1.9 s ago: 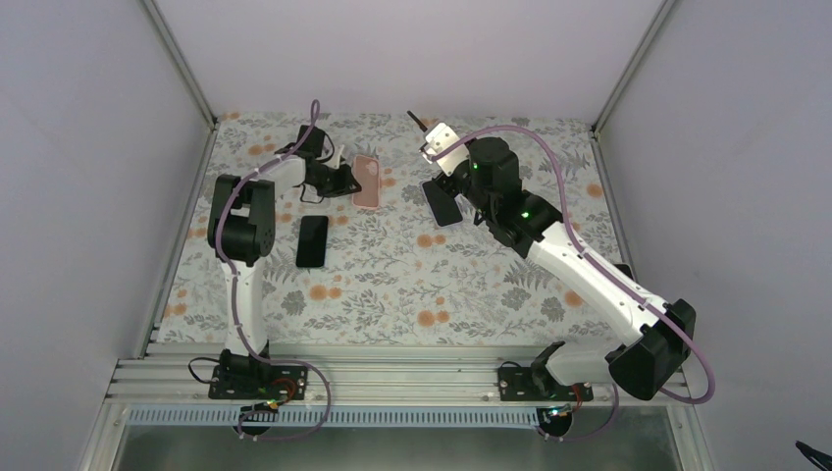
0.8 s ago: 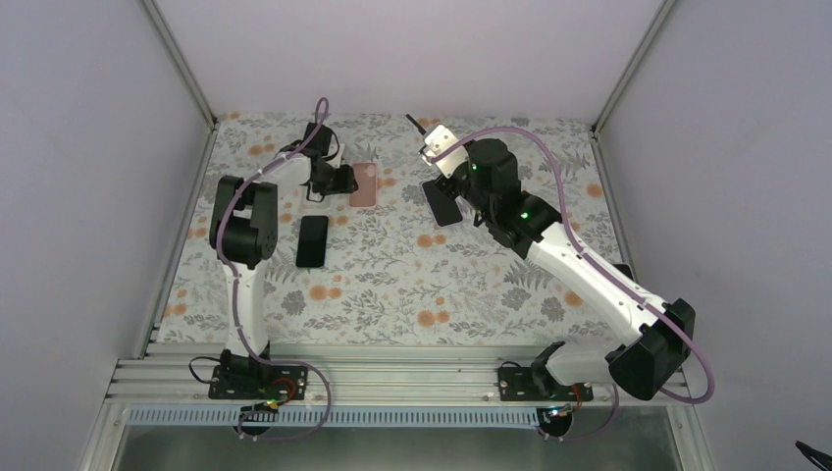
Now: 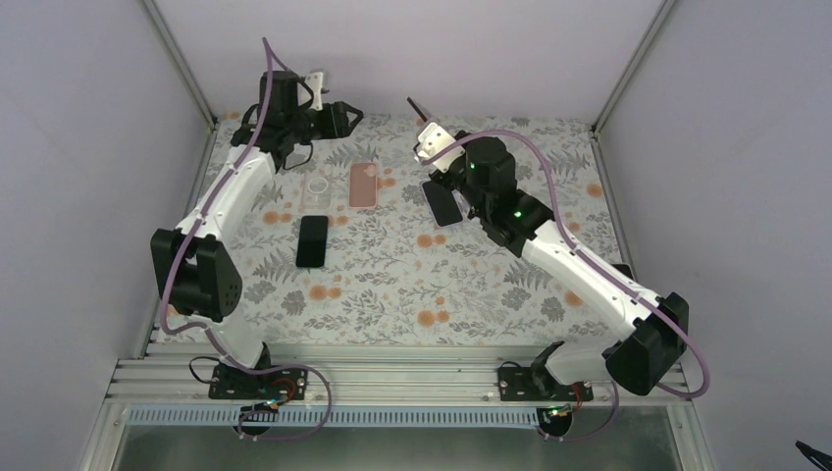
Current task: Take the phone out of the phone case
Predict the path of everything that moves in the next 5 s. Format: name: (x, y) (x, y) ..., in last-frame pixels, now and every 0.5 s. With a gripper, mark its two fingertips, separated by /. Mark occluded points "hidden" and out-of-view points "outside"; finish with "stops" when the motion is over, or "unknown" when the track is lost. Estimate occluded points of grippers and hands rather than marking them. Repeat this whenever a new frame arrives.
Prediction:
bare black phone: (421, 115) (430, 127) (420, 127) (419, 127) (412, 134) (411, 133) (402, 140) (386, 150) (377, 199) (366, 231) (362, 242)
robot's left gripper: (343, 117)/(362, 115) (365, 123)/(376, 116) (383, 132)/(389, 122) (398, 136)/(402, 129) (401, 134)/(404, 128) (402, 133)/(403, 131) (395, 133)/(395, 132) (377, 149)/(379, 147) (370, 195)/(371, 194) (357, 229)/(358, 228) (355, 237)/(357, 236)
robot's right gripper: (437, 134)/(439, 132) (429, 145)/(431, 143) (415, 153)/(416, 152) (415, 155)/(416, 153) (407, 163)/(407, 162) (405, 164)/(406, 162) (406, 174)/(410, 161) (411, 194)/(419, 168) (419, 204)/(428, 174) stops

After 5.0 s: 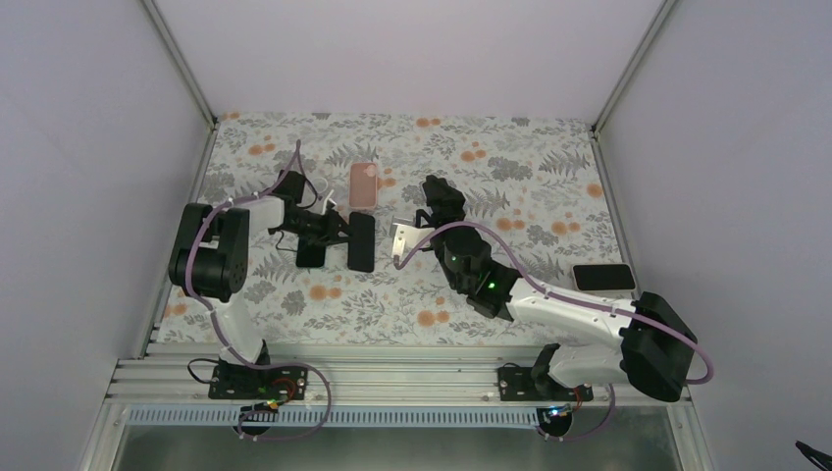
robot's left gripper: (355, 238)/(357, 236) (351, 239)/(356, 237) (347, 239)/(356, 235) (344, 231)/(360, 226) (372, 228)/(392, 228) (385, 228)/(410, 232) (384, 230)/(411, 236) (383, 228)/(410, 235) (370, 170)/(400, 179) (325, 149)/(361, 158) (310, 148)/(348, 154)
robot's right gripper: (420, 210)/(430, 177) (418, 210)/(428, 177) (418, 210)/(428, 176) (417, 206)/(430, 171) (417, 203)/(432, 166) (419, 197)/(438, 160) (420, 198)/(439, 160) (419, 198)/(439, 159) (429, 162)/(466, 126) (430, 169)/(466, 140) (429, 198)/(461, 179)

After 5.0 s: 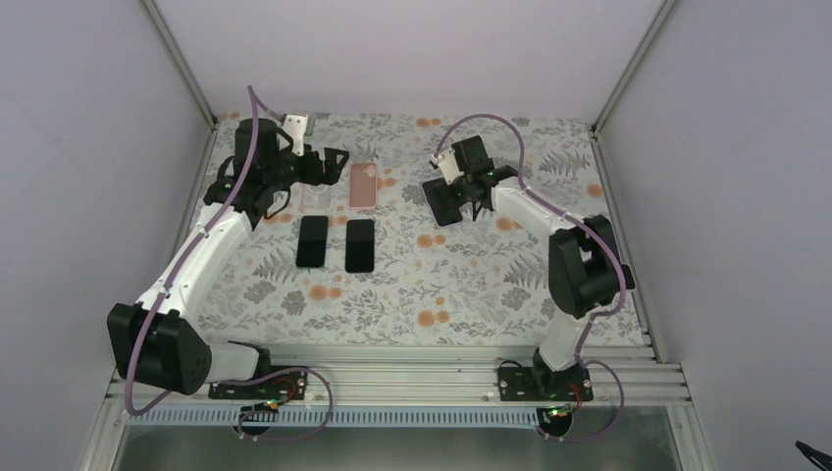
phone in lilac case: (442, 202) (442, 202) (439, 201) (433, 193) (424, 173) (411, 164) (396, 173) (395, 180) (397, 189) (406, 198) (425, 214)
robot's left gripper: (310, 148)/(347, 154) (308, 149)/(344, 154) (308, 150)/(344, 155) (309, 151)/(344, 155) (327, 167)/(355, 168) (352, 170)/(365, 170) (369, 173)/(375, 172) (376, 171)/(380, 170) (377, 176)/(379, 176) (385, 181)/(387, 182) (416, 195)/(416, 198)
robot's right gripper: (430, 200)/(461, 181) (428, 217)/(458, 200) (431, 220)/(459, 204) (434, 217)/(455, 204) (430, 192)/(453, 178) (404, 190)/(426, 171) (401, 201)/(423, 181) (396, 206)/(418, 184) (395, 206)/(424, 174) (422, 202)/(442, 176) (427, 216)/(436, 203)

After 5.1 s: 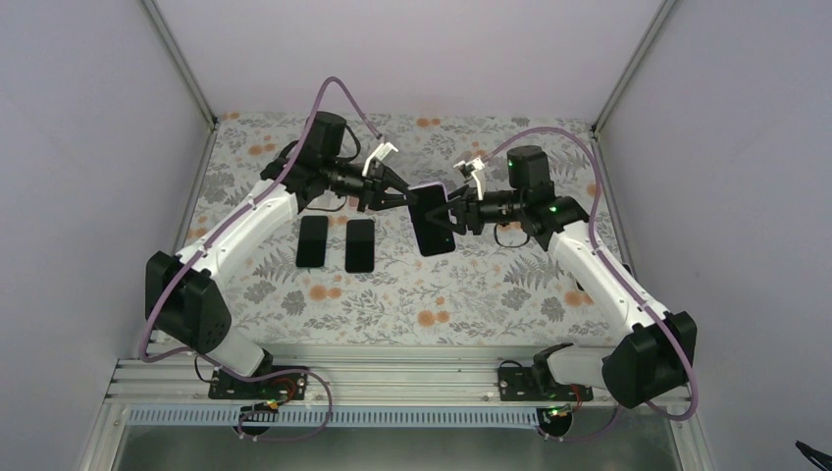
phone in lilac case: (430, 219) (436, 207) (446, 182) (459, 160) (462, 156) (462, 159) (464, 156) (465, 154) (465, 164) stops
robot's left gripper: (417, 196)/(417, 199) (419, 194)/(420, 202) (411, 182)/(413, 201) (418, 180)/(419, 199) (428, 186)/(429, 201) (432, 189)/(433, 198) (432, 188)/(432, 194) (432, 185)/(432, 191) (416, 185)/(419, 188) (413, 177)/(412, 189) (423, 185)/(421, 202)
robot's right gripper: (427, 216)/(433, 207) (429, 216)/(430, 214) (446, 173)/(447, 171) (459, 146)/(459, 144) (463, 146)/(463, 145) (463, 148)/(463, 147) (465, 147)/(465, 146) (466, 146)/(466, 145) (465, 159)/(464, 158) (467, 157)/(466, 156) (469, 148)/(468, 148)

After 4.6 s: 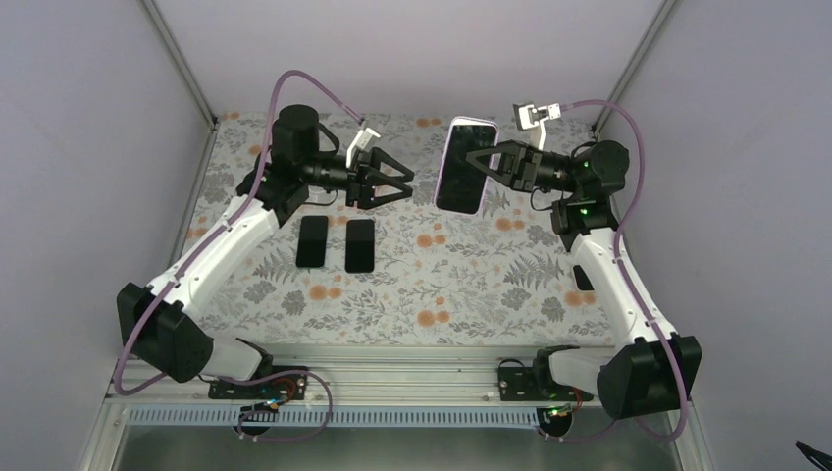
phone in lilac case: (465, 165) (466, 161) (468, 160) (468, 161) (468, 161) (468, 161) (468, 162) (467, 162) (465, 162) (455, 169) (446, 175)
robot's left gripper: (413, 177)/(411, 192) (427, 188)/(426, 205) (437, 193)/(438, 206) (435, 190)/(436, 201) (434, 194)/(432, 204) (435, 190)/(433, 201) (434, 189)/(433, 199) stops
robot's right gripper: (468, 155)/(467, 154) (470, 147)/(469, 147) (470, 150)/(470, 149) (471, 150)/(470, 150) (471, 151)/(470, 150) (471, 151)/(470, 151) (470, 151)/(469, 151) (469, 152)/(468, 151) (469, 153)/(468, 152) (456, 160)/(455, 159) (445, 170)/(445, 169)

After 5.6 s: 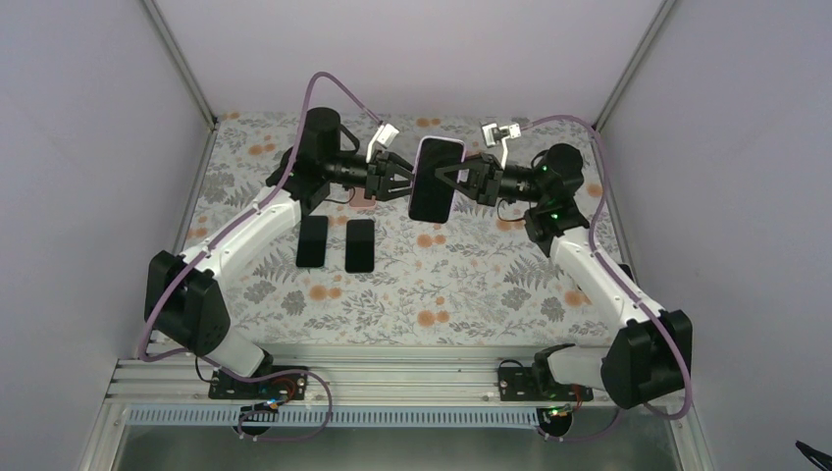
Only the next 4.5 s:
phone in lilac case: (435, 180) (430, 177) (424, 170) (417, 164) (410, 159) (409, 158) (408, 155) (408, 151) (410, 157) (410, 159)
robot's left gripper: (428, 180)/(427, 186) (424, 182)/(424, 183) (414, 171)/(414, 171) (401, 162)/(402, 161) stops
robot's right gripper: (433, 175)/(433, 173) (428, 171)/(427, 170) (437, 161)/(438, 156) (427, 162)/(446, 138) (400, 186)/(424, 153) (392, 202)/(413, 167) (399, 193)/(417, 165) (402, 187)/(417, 163) (407, 184)/(420, 163) (418, 173)/(422, 167)

